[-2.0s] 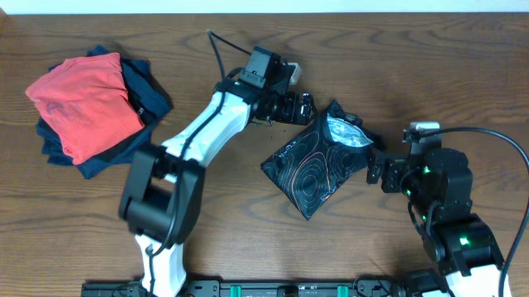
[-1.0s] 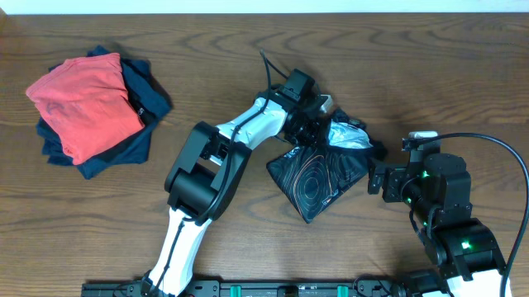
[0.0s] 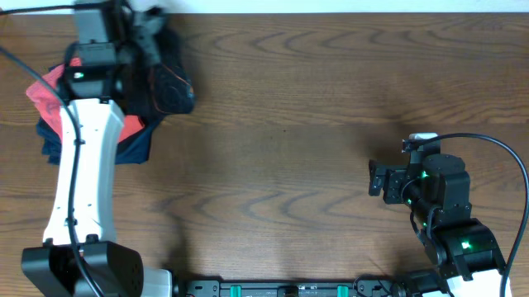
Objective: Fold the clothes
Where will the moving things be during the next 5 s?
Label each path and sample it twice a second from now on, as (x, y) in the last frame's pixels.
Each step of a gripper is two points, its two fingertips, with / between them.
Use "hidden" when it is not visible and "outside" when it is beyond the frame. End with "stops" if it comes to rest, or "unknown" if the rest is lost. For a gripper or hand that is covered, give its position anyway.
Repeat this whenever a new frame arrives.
black patterned garment: (157, 72) (114, 81) (83, 91) (68, 92) stops
robot's left gripper: (135, 38)/(136, 37) (69, 44)/(70, 43) (19, 90)/(46, 59) outside/(13, 65) (57, 81)/(85, 51) (174, 97)/(214, 88) (150, 107)/(197, 102) (144, 153)/(191, 151) (145, 162)/(192, 160) stops
robot's right gripper: (373, 161)/(417, 161) (374, 163)/(418, 163) (374, 163)/(418, 163) (374, 163)/(419, 164) (367, 163)/(410, 162) (364, 127)/(407, 126) (395, 132)/(444, 136) (402, 157)/(452, 162) (398, 193)/(446, 197) (398, 199)/(446, 203) (401, 205)/(448, 210)

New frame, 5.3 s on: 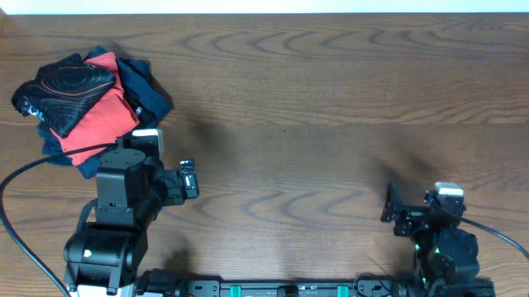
robot's left gripper: (145, 163)/(192, 160) (145, 163)/(192, 160) (145, 163)/(192, 160) (145, 163)/(192, 160) (141, 186)/(188, 184) (156, 189)/(198, 188) (151, 165)/(195, 167) stops
robot's right gripper: (392, 184)/(437, 187) (384, 167)/(429, 164) stops

